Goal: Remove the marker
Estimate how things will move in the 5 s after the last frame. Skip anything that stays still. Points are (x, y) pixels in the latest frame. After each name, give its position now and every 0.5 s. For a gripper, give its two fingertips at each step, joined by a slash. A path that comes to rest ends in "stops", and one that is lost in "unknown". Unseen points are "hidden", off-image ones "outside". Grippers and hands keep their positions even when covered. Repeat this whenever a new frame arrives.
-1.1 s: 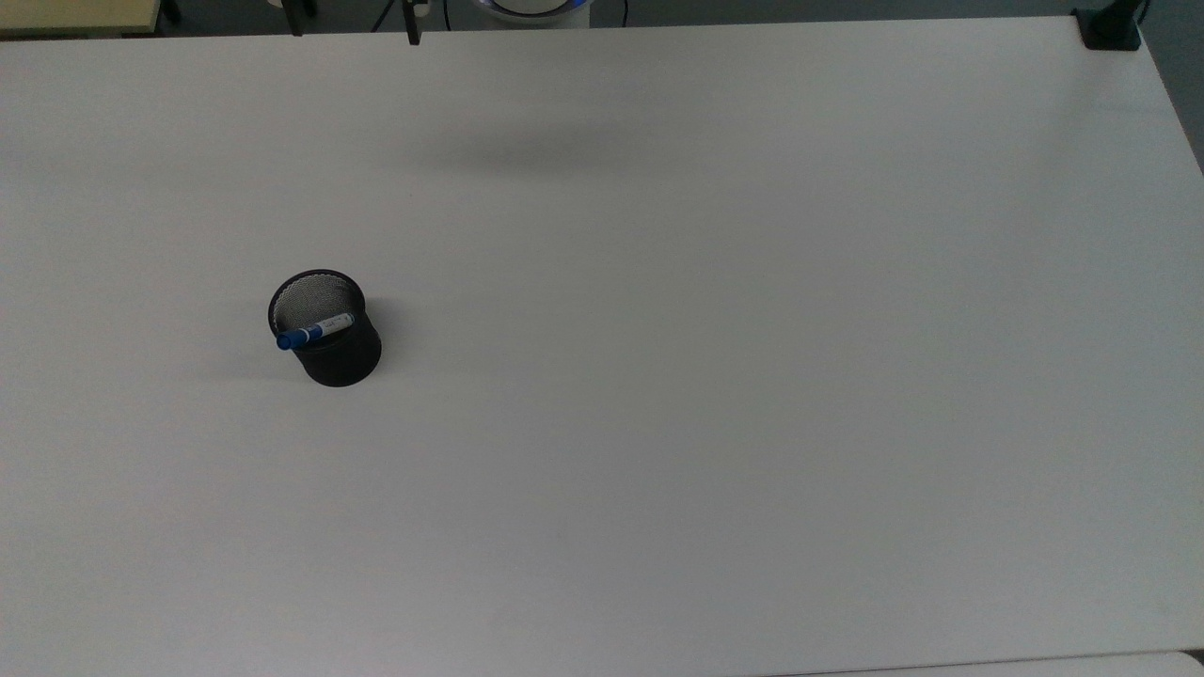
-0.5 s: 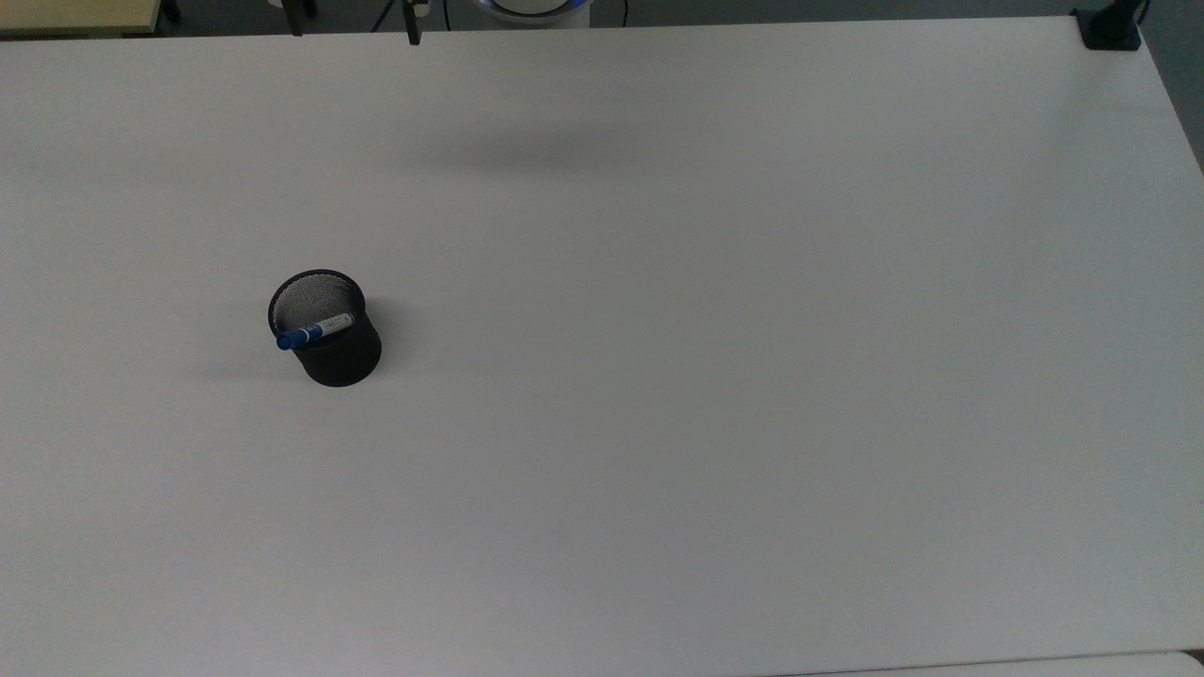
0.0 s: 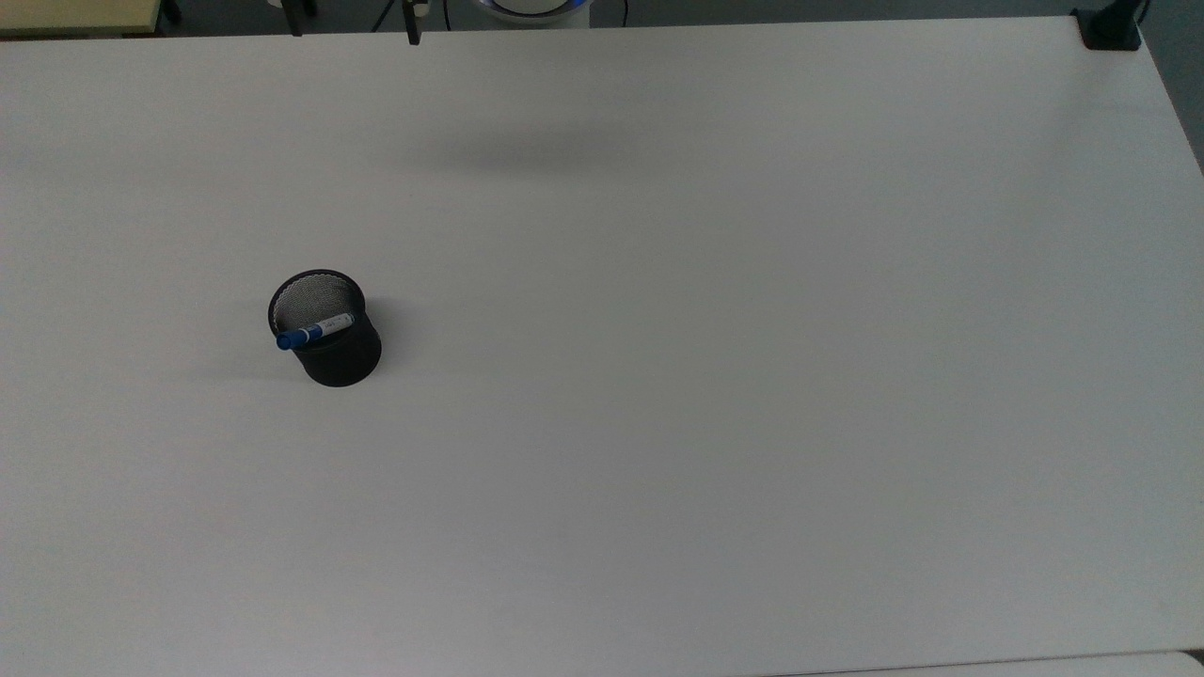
blue and white marker: (316, 331) (316, 331) (316, 331) (316, 331) (316, 331) (317, 332) (318, 333) (295, 322) (271, 217) (421, 249) (487, 279)
gripper: (303, 31)/(409, 38) (253, 48)/(359, 47) (212, 141)/(308, 164) (215, 244)/(299, 281) (245, 313)/(322, 342) (270, 348)/(303, 360) (283, 354)/(297, 360) (260, 343)/(275, 348) (219, 228)/(236, 234) (405, 284)/(421, 287) (471, 338)/(486, 340)

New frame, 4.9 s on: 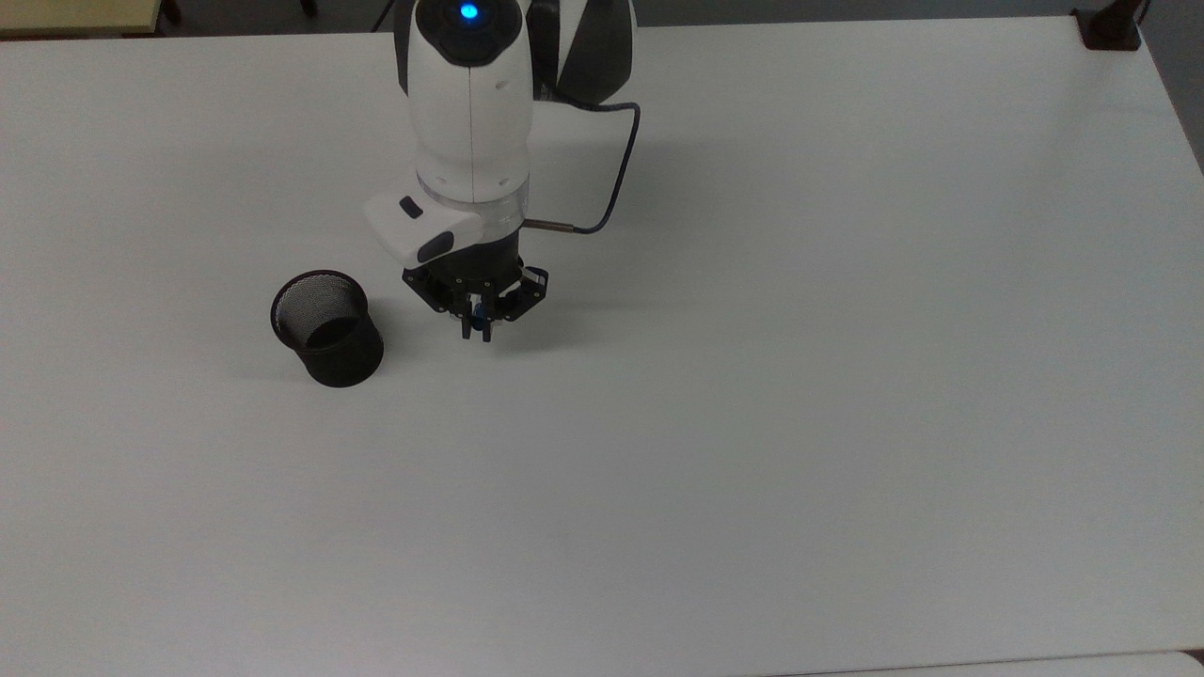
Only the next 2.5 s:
blue and white marker: (485, 275) (496, 312) (502, 327) stops
gripper: (470, 333)/(485, 335) (480, 375)/(495, 376) (480, 383)/(522, 387) (448, 362)/(537, 372) (391, 164)/(494, 185) outside/(444, 18)

